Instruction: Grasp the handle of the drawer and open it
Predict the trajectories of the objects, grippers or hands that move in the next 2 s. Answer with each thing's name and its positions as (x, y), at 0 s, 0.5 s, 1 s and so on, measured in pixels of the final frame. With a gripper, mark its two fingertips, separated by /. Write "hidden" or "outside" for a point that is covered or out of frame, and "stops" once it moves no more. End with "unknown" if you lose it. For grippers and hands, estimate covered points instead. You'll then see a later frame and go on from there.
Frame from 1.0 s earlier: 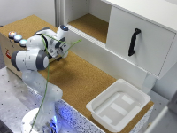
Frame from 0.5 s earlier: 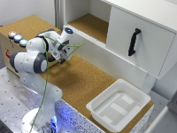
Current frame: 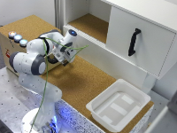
wooden drawer with black handle: (50, 56) (52, 58) (53, 59) stops
gripper: (64, 58)/(62, 56) (67, 59)/(65, 57) (69, 62)/(67, 60) (73, 65)/(67, 58) (74, 59)/(67, 53)

